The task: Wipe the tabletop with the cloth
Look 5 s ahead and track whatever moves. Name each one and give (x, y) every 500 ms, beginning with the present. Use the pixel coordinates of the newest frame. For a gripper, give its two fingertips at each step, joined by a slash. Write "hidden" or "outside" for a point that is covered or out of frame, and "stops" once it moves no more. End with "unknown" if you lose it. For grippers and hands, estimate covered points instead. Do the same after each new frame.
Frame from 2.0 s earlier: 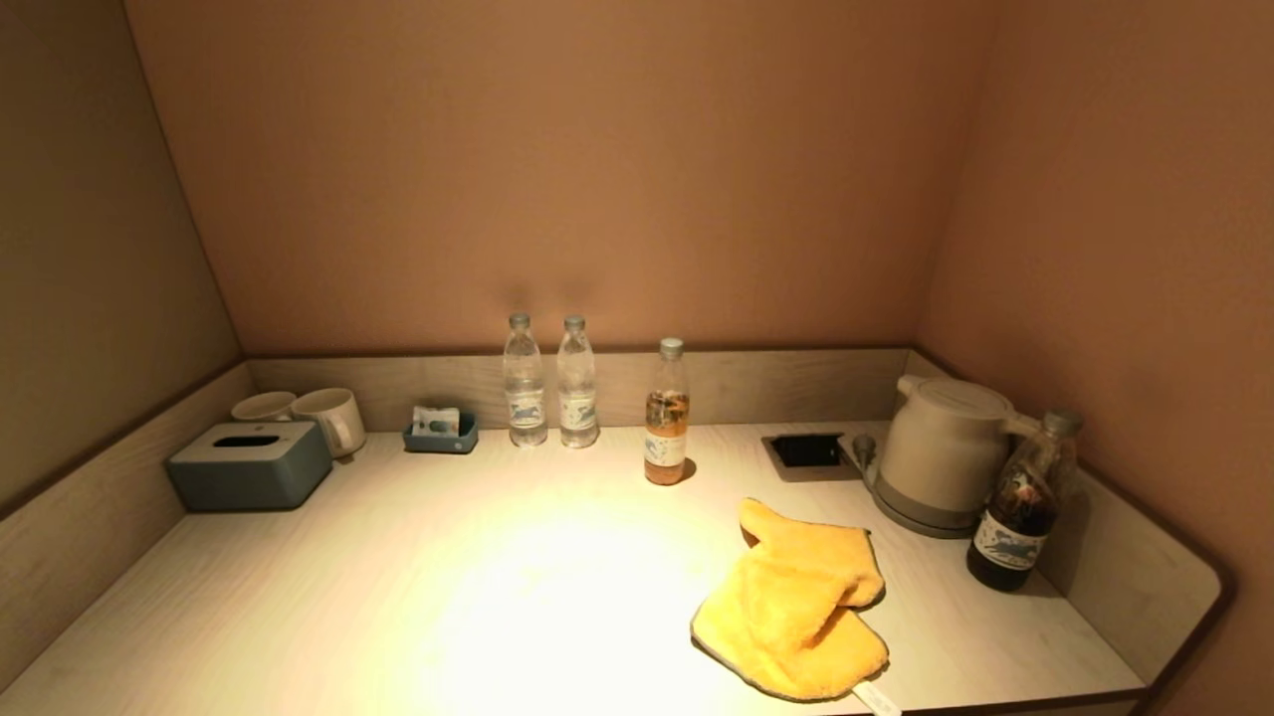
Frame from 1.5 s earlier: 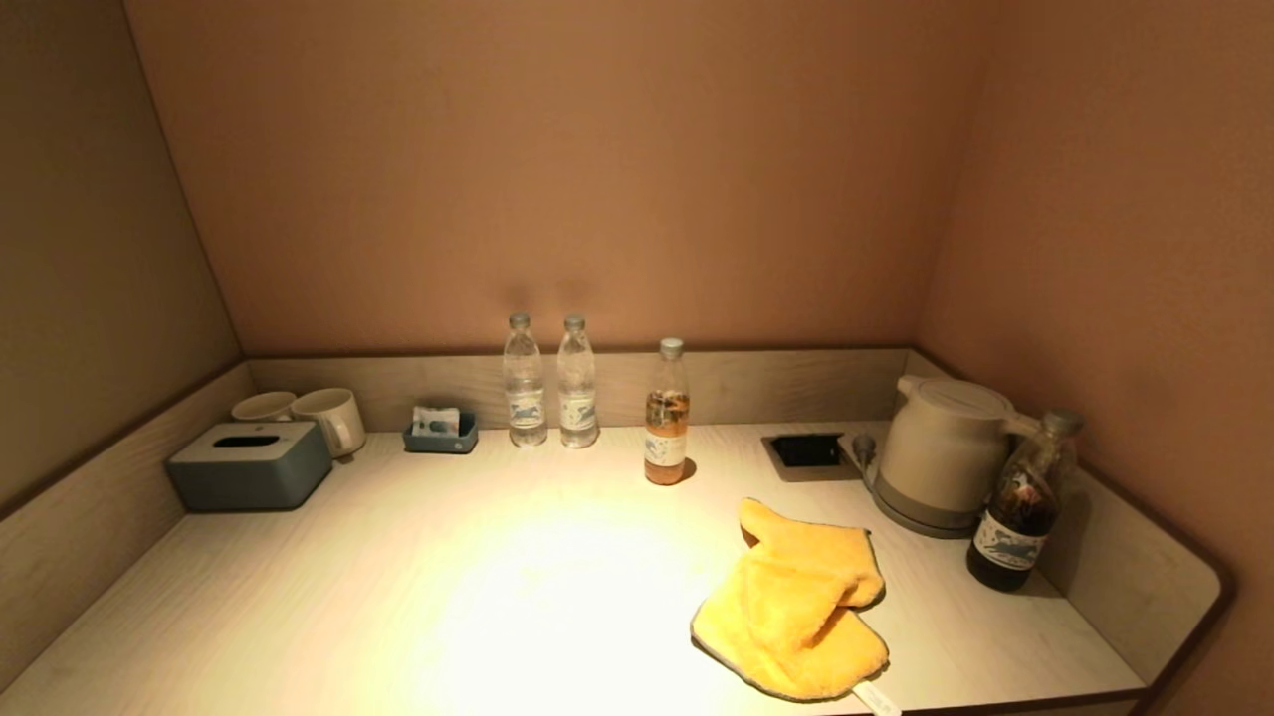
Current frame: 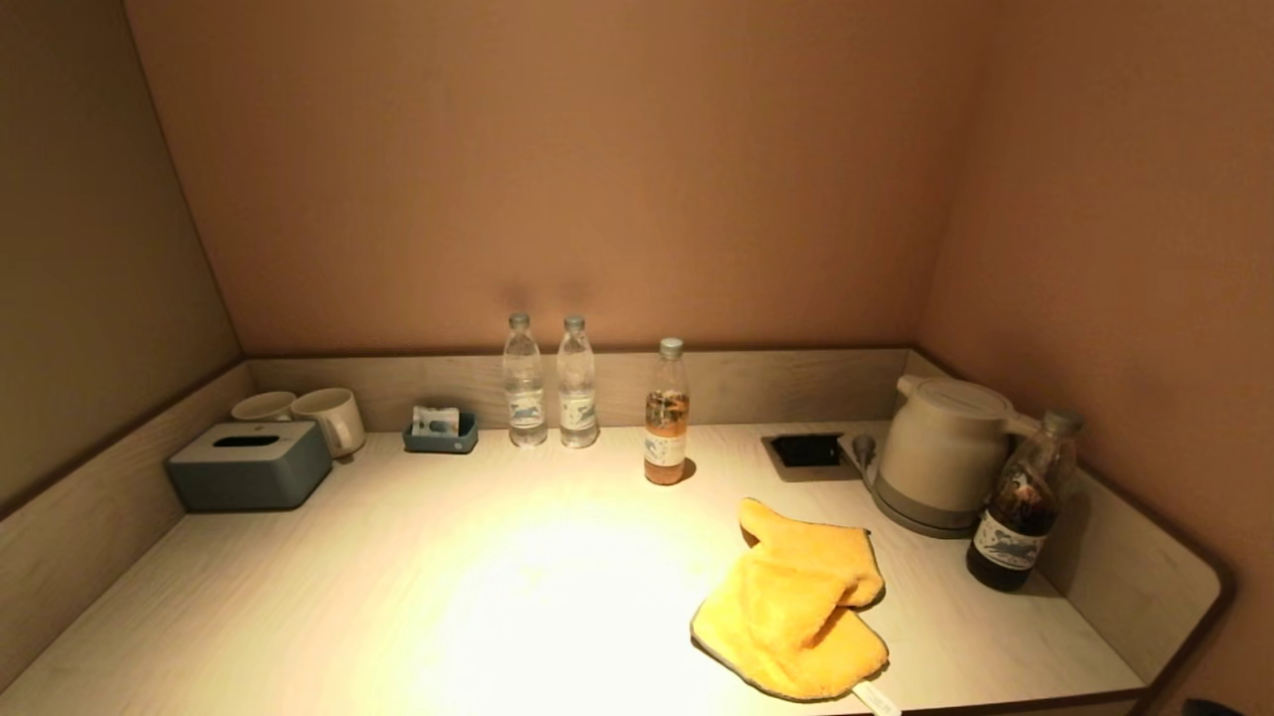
yellow cloth: (794, 607) (794, 607) (794, 607) (794, 607) (794, 607) (794, 607) (794, 607) (794, 607) (791, 609) (779, 591) (748, 558)
robot's right gripper: (1176, 693)/(1177, 693) (932, 525)/(932, 525) (812, 520)/(813, 520) (803, 535)/(804, 535) (785, 563)/(809, 560) (761, 575)/(823, 567) (747, 588)/(821, 580) (743, 599)/(821, 590) (768, 601)/(794, 598) (774, 576)/(776, 576) (738, 503)/(740, 503)

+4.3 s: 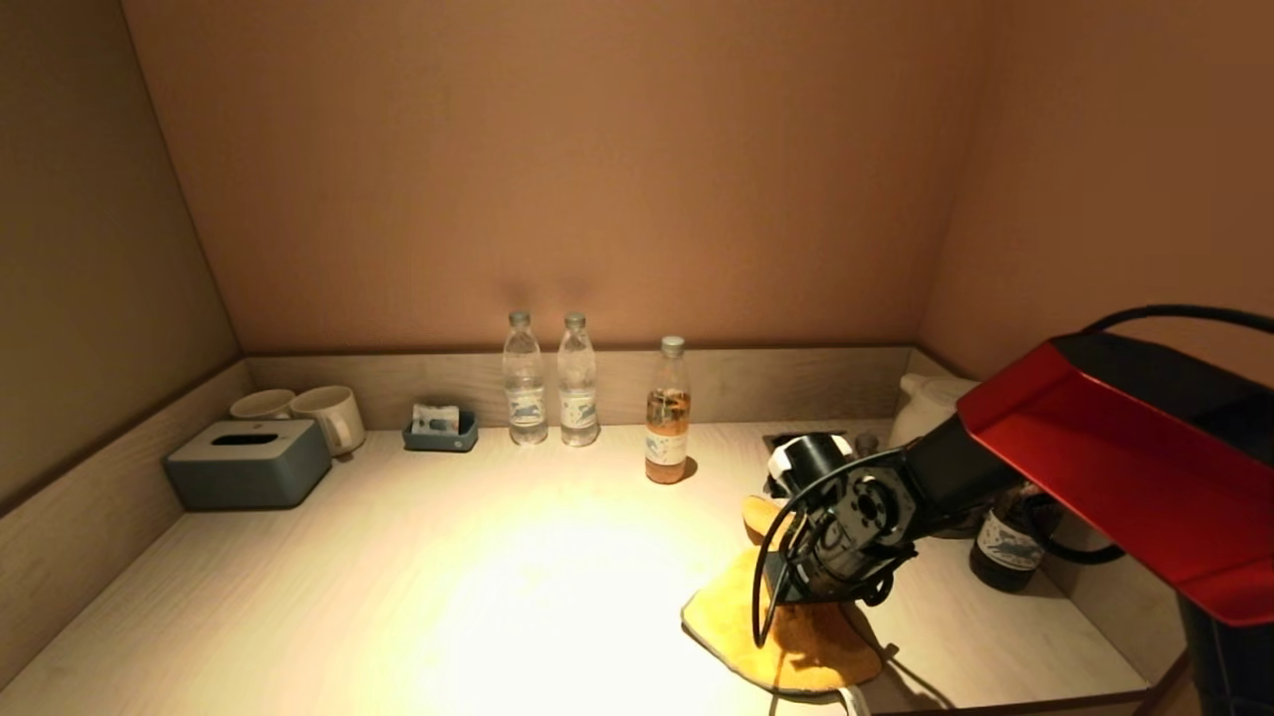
yellow cloth: (786, 605) (766, 564) (706, 553) (643, 544) (612, 574) (584, 606) (565, 622) (602, 604) (639, 586) (677, 569) (664, 603)
robot's right gripper: (778, 590)/(780, 590) (755, 520)/(757, 520) (661, 467)/(663, 467) (599, 486)/(600, 486) (554, 530)/(555, 530) (528, 570)/(530, 569) (506, 597)/(507, 596) (504, 592)/(506, 591) (566, 553)/(568, 552) (631, 538)/(633, 537) (643, 557)/(644, 556)

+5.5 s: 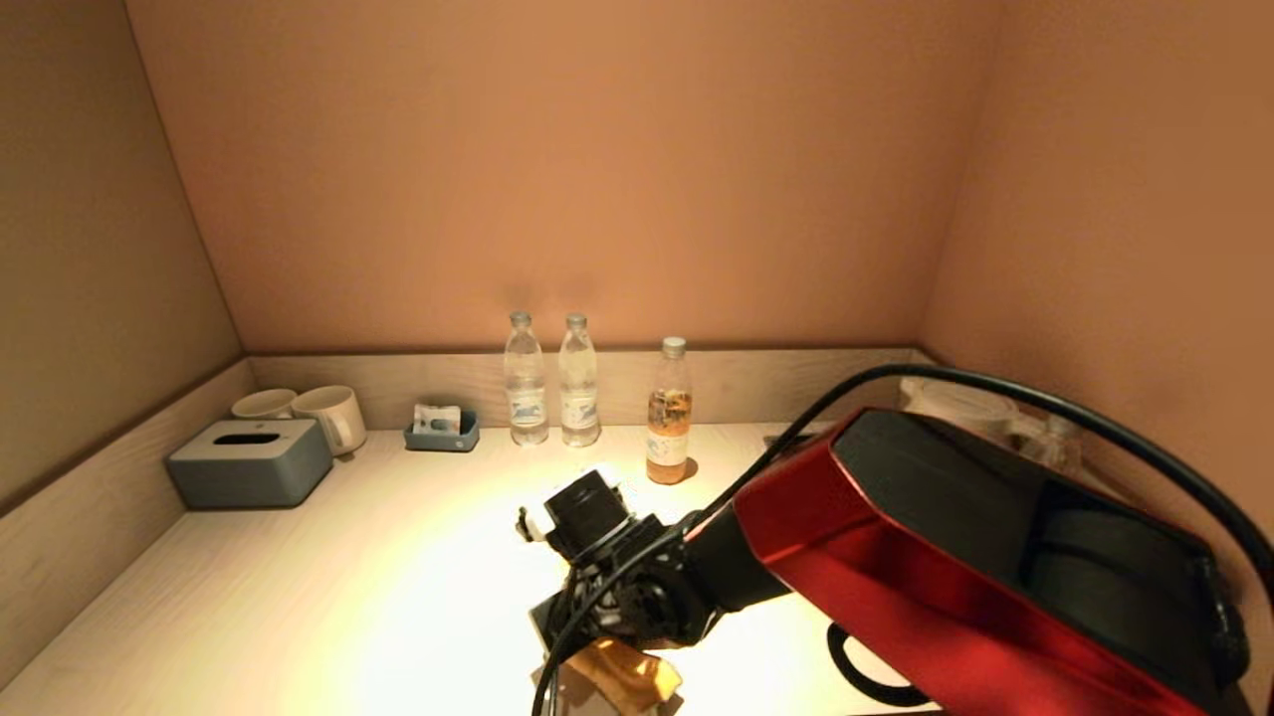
yellow cloth: (615, 648) (557, 643) (547, 621) (650, 568) (713, 548) (700, 542) (665, 539) (606, 555) (567, 573) (600, 567) (676, 550)
robot's right gripper: (559, 604)/(560, 603) (482, 593)/(484, 592) (516, 567)/(517, 566) (620, 528)/(621, 528) (679, 510)/(680, 510) (673, 496)/(674, 496) (622, 504)/(623, 503) (544, 540)/(545, 539) (504, 555)/(505, 554) (570, 608)/(571, 607) (666, 566)/(667, 565)

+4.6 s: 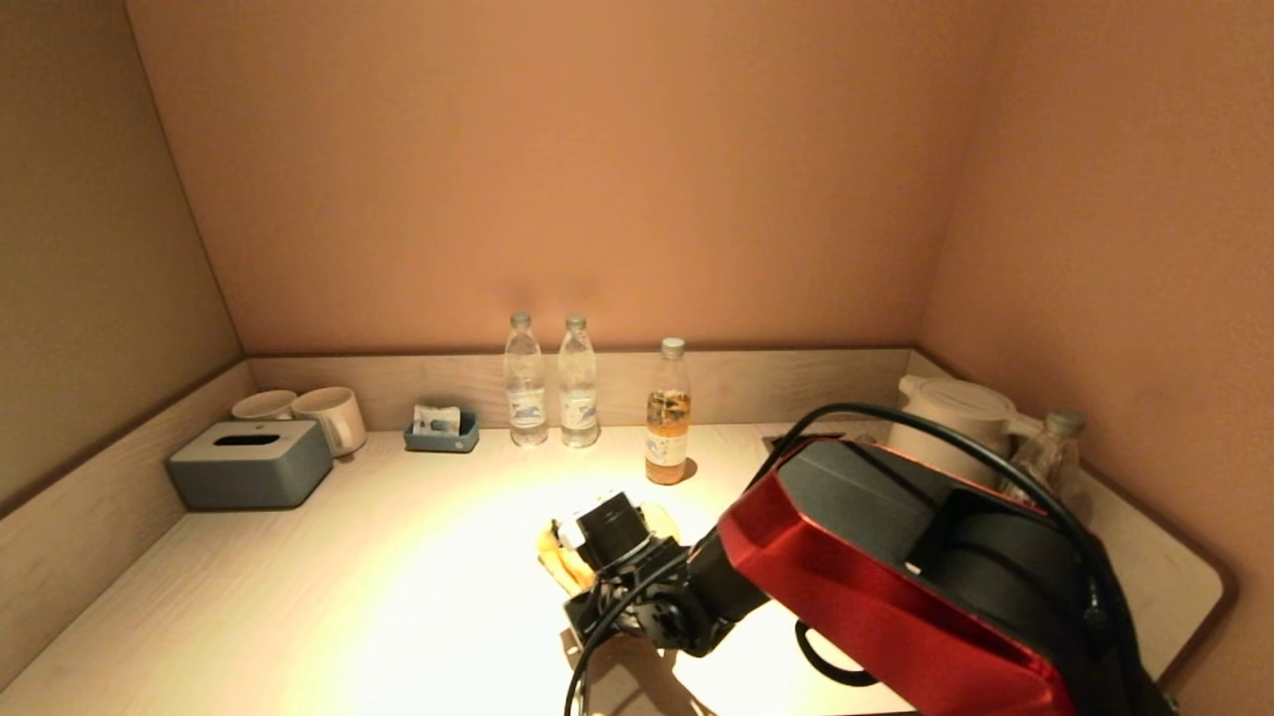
yellow cloth: (609, 565) (693, 546) (714, 512) (749, 481) (850, 476) (913, 485) (910, 506) (911, 526) (923, 534) (932, 549) (926, 575)
robot's right gripper: (597, 606)/(598, 605) (673, 555)/(674, 554) (694, 479)/(695, 479) (737, 428)/(739, 428) (858, 416)/(859, 416) (917, 425)/(919, 425) (910, 452)/(912, 452) (898, 472)/(913, 472) (876, 477)/(937, 476) (861, 490)/(943, 486) (856, 532)/(945, 524)

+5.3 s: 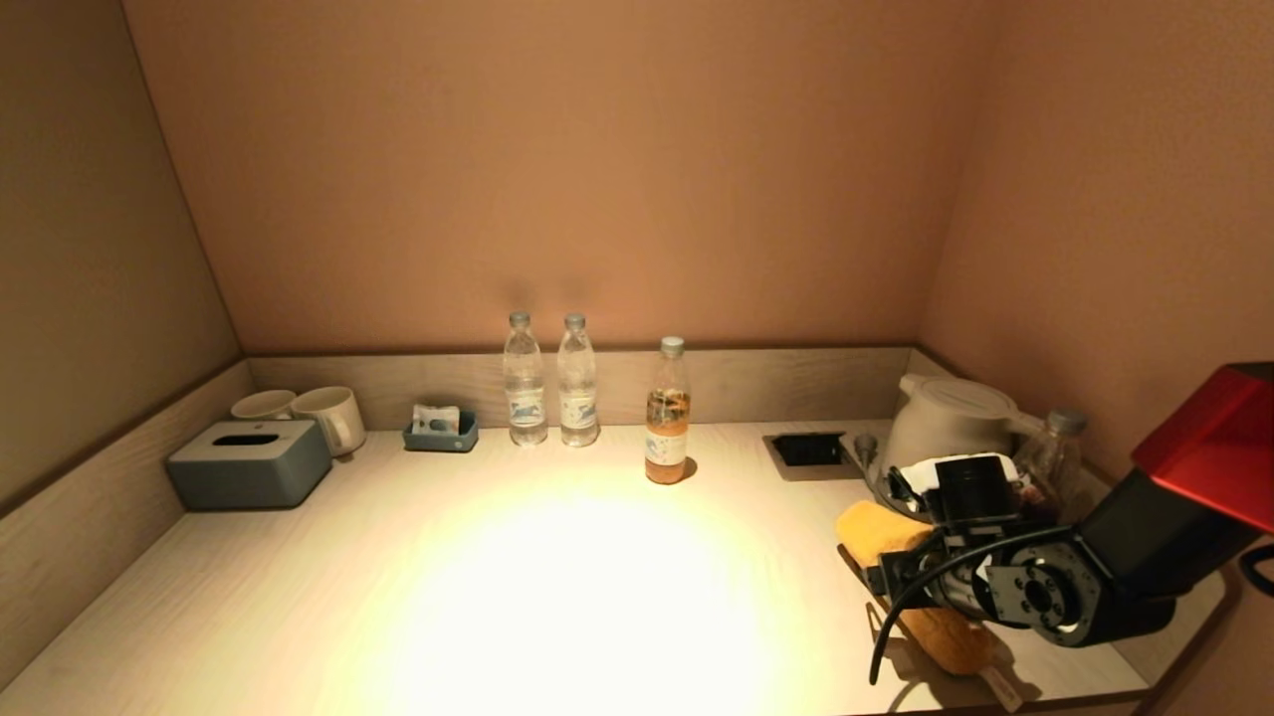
robot's right gripper: (857, 565)/(945, 555) (866, 548)/(963, 537) (891, 505)/(998, 494) (902, 453)/(1016, 445) (920, 436)/(1010, 430) (990, 399)/(990, 399) (1090, 408)/(1091, 408) outside outside outside outside

